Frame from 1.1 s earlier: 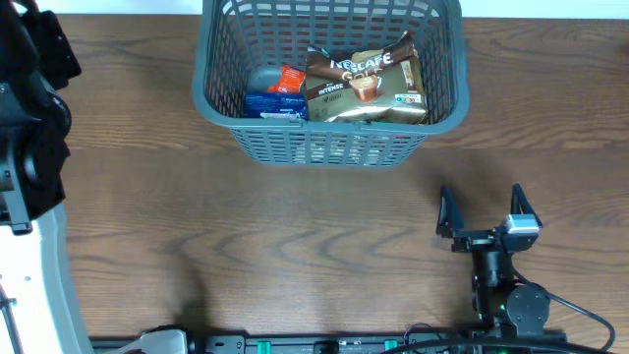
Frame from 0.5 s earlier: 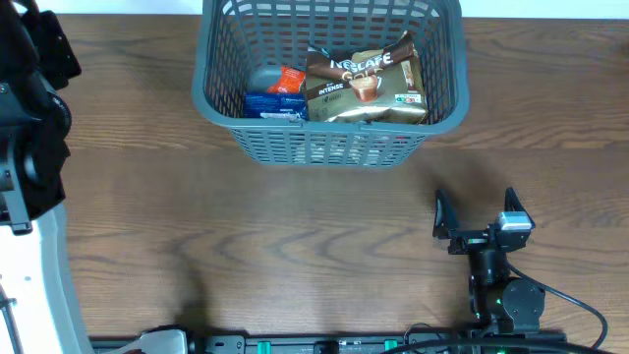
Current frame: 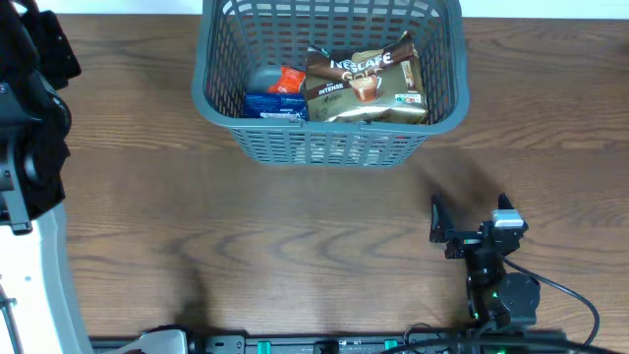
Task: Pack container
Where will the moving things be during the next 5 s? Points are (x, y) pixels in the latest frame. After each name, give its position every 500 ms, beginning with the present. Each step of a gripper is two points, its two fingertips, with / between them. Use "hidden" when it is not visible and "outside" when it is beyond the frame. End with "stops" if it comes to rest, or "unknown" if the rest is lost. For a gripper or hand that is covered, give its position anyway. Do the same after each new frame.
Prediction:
left gripper: outside outside outside outside (28, 181)/(56, 120) (67, 214)/(93, 165) (102, 225)/(128, 186) (121, 224)/(148, 192) (135, 223)/(162, 193) (143, 219)/(170, 190) (145, 216)/(172, 188)

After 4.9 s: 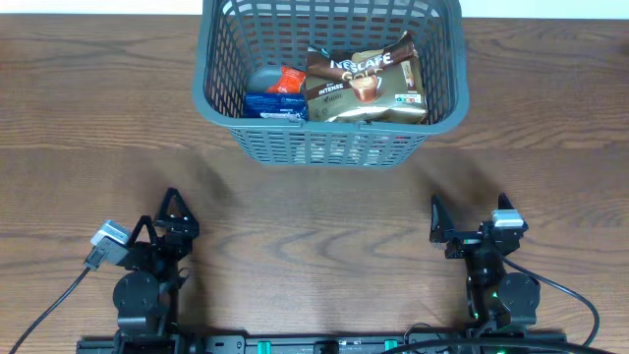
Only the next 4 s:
left gripper: (145, 216)/(172, 189) (145, 213)/(172, 187) (144, 211)/(183, 190) (134, 204)/(196, 196) stops

